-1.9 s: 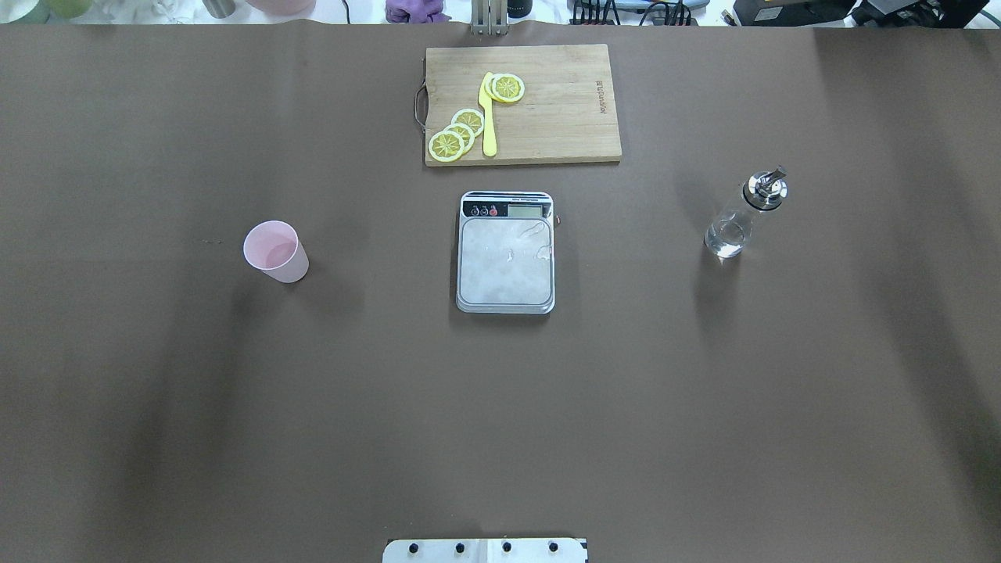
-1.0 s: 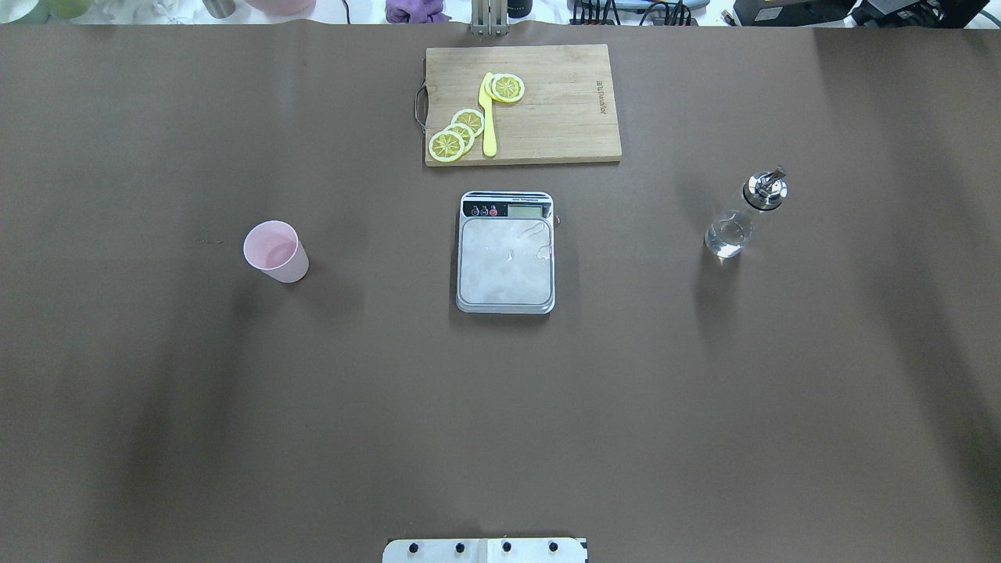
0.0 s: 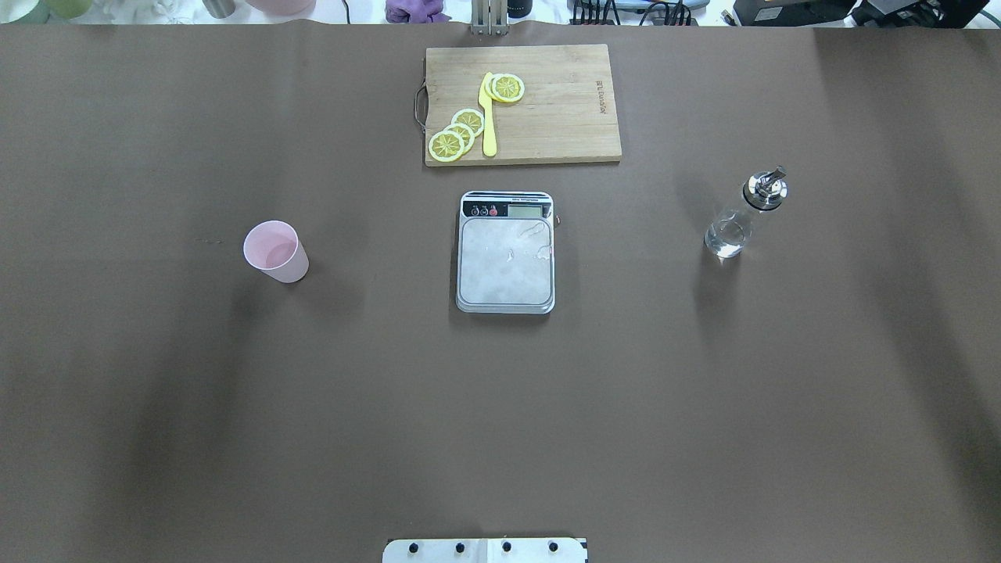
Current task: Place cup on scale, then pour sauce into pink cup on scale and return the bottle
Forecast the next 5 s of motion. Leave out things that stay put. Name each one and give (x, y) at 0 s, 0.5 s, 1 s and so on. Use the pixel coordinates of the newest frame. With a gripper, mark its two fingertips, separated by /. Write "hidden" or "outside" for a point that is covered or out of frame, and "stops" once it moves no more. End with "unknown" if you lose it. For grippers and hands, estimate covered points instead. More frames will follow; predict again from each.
pink plastic cup: (275, 252) (275, 252) (275, 252) (275, 252) (275, 252) (275, 252) (275, 252) (275, 252) (276, 251) (277, 247) (288, 227)
robot's left gripper: outside outside outside outside outside (106, 208)/(171, 192) (185, 238)/(243, 223) (217, 254)/(273, 242) (227, 262)/(272, 253) (253, 261)/(260, 260) (259, 236)/(261, 235)

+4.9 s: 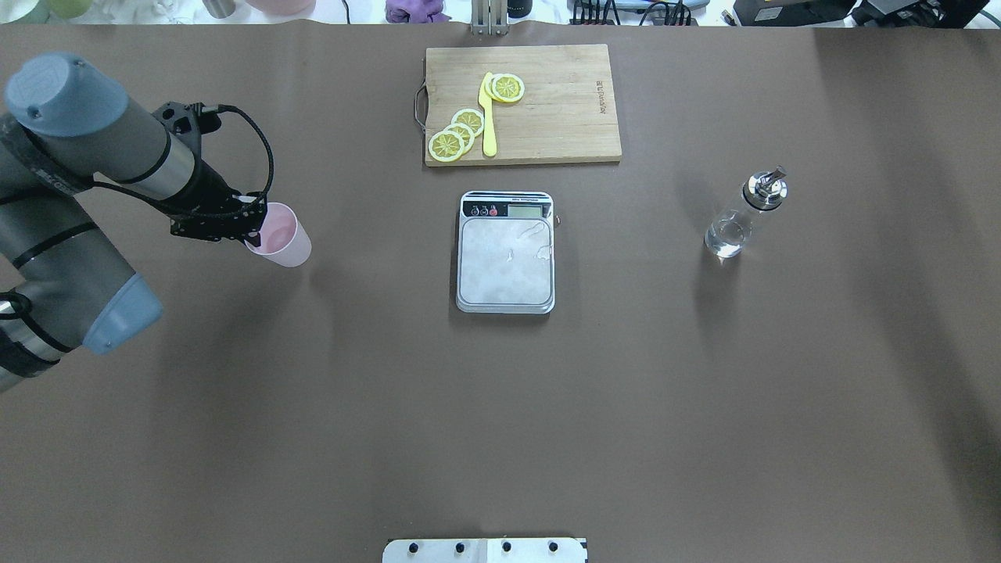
pink plastic cup: (277, 235) (338, 194) (445, 218) (504, 222) (508, 242) stops
robot's left gripper: (256, 243)/(258, 243) (308, 204)/(309, 203) (419, 230)/(421, 230) (477, 233)/(479, 232) (484, 252)/(486, 252) (484, 261)/(486, 259) (455, 250)/(499, 230) (405, 242)/(465, 214) (380, 246)/(440, 217) (377, 245)/(437, 216) (372, 244)/(431, 215)
robot's right gripper: outside outside outside outside outside outside outside outside (975, 228)/outside (835, 248)/(902, 235) (773, 267)/(834, 252)

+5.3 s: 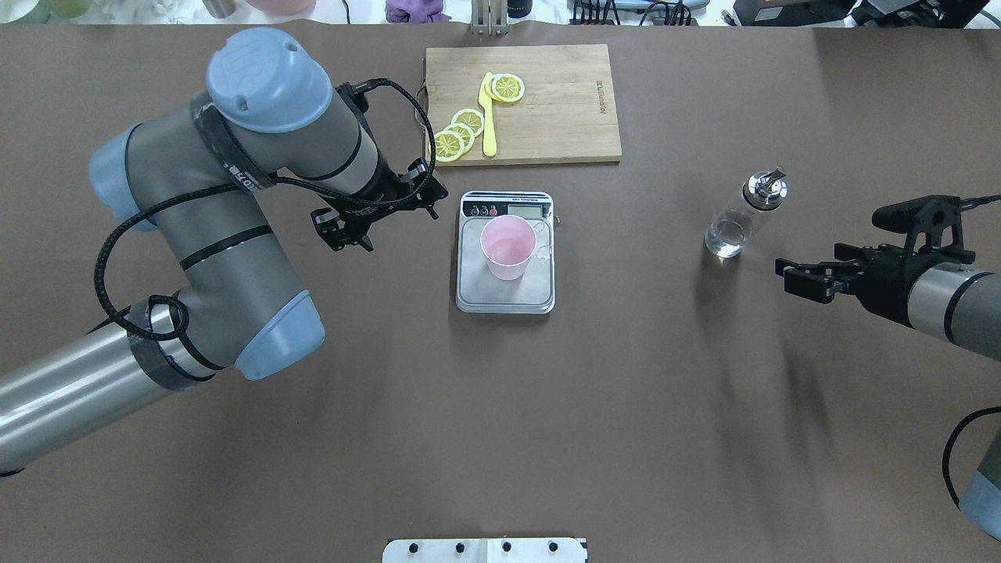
clear glass bottle with metal spout: (745, 214) (745, 214) (745, 214) (745, 214) (745, 214) (745, 214) (745, 214) (745, 212) (747, 178) (751, 127) (727, 124)
robot's left gripper: (372, 244)/(431, 215) (370, 244)/(429, 216) (366, 246)/(425, 218) (365, 245)/(425, 219) (364, 245)/(424, 219) (364, 245)/(423, 218) (363, 245)/(422, 219) (362, 246)/(421, 219) (361, 245)/(420, 219) (347, 227)/(407, 205) (313, 209)/(374, 191)
robot's right gripper: (778, 265)/(833, 251) (773, 255)/(826, 240) (745, 241)/(798, 227) (732, 243)/(785, 226) (714, 241)/(763, 223) (713, 237)/(762, 217) (714, 232)/(763, 213) (712, 215)/(747, 202) (724, 174)/(760, 160) (723, 139)/(763, 118) (703, 144)/(743, 116)

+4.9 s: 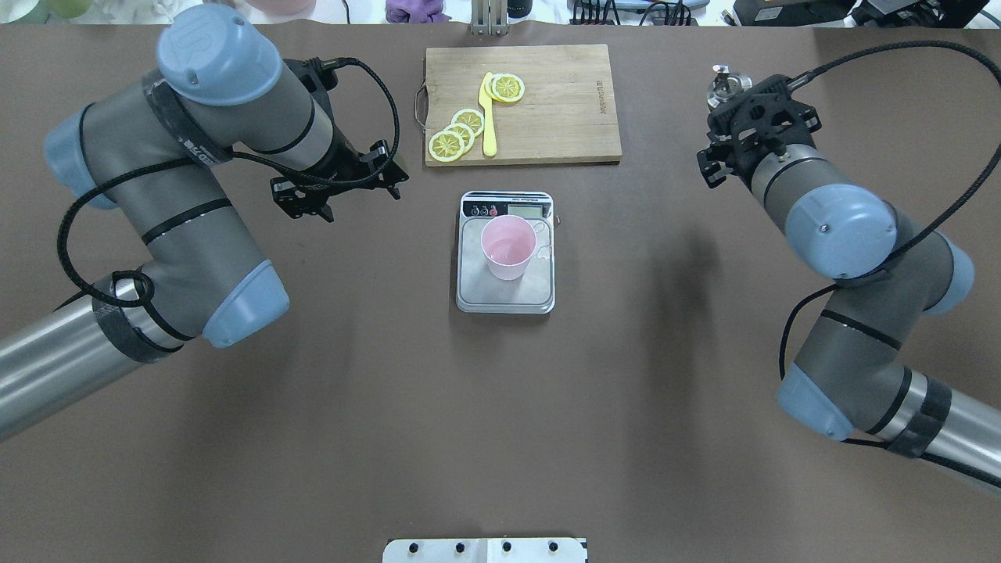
clear glass bottle with metal spout: (735, 120) (689, 138) (667, 158) (664, 169) (661, 173) (643, 187) (635, 189) (634, 186) (634, 183) (627, 180) (618, 185)
robot's left gripper: (320, 210)/(381, 192) (300, 210)/(361, 193) (297, 213)/(357, 196) (293, 212)/(354, 196) (289, 213)/(350, 198) (287, 212)/(348, 197) (284, 215)/(344, 200) (282, 215)/(343, 200) stops
robot's right gripper: (706, 142)/(747, 114) (676, 152)/(715, 121) (650, 174)/(685, 142) (665, 176)/(689, 139) (659, 178)/(676, 142) (644, 190)/(655, 157) (642, 193)/(649, 161) (640, 185)/(642, 154) (643, 183)/(643, 152) (636, 180)/(637, 148) (623, 187)/(633, 155)

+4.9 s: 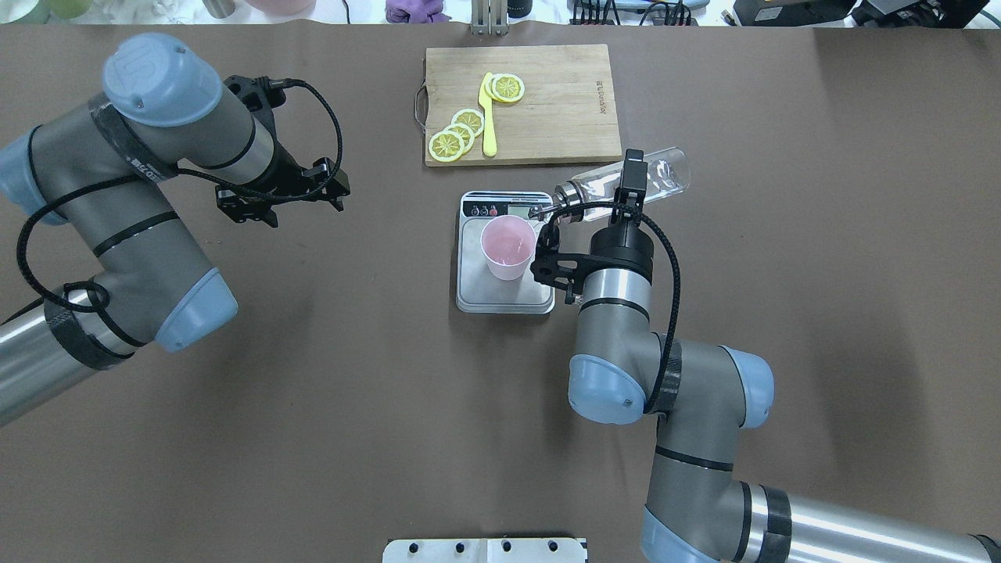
clear glass bottle with metal spout: (619, 185) (612, 187) (654, 176) (700, 164) (739, 156) (740, 168) (740, 176) (741, 180) (748, 185) (755, 190) (759, 192)
robot's right gripper: (626, 185)/(634, 152) (611, 190)/(637, 157) (659, 176)/(698, 149) (691, 166)/(735, 150) (707, 162)/(749, 154) (711, 174)/(752, 167) (714, 181)/(753, 174) (700, 185)/(751, 179) (700, 189)/(752, 184) (736, 207)/(790, 200) (788, 237)/(847, 228)

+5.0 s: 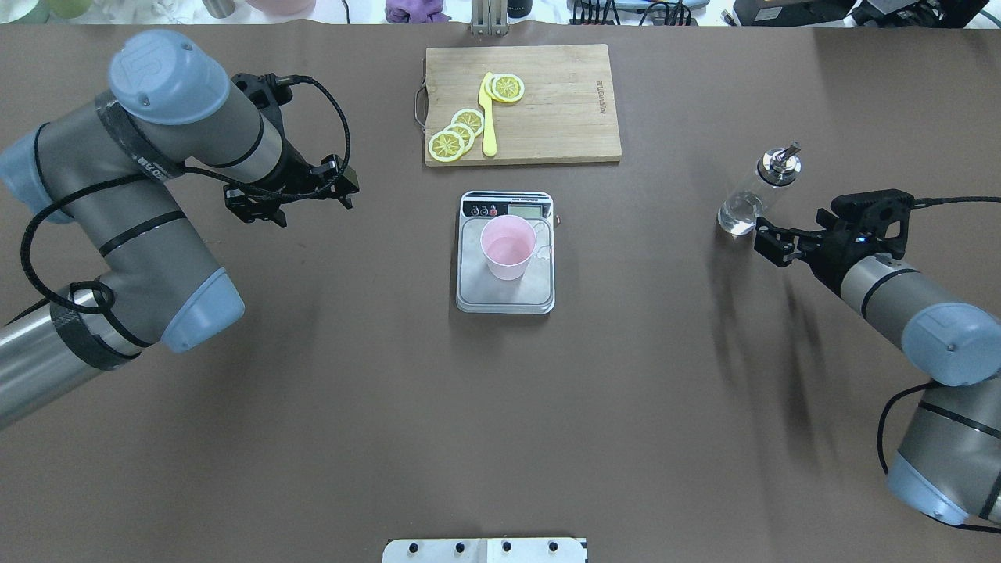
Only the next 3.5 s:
robot's left gripper: (286, 220)/(346, 204) (285, 220)/(345, 205) (270, 201)/(331, 186) (70, 111)/(142, 107) outside outside outside outside
robot's right gripper: (795, 240)/(854, 231) (861, 247)/(919, 236) (966, 183)/outside (997, 174)/outside outside outside stops

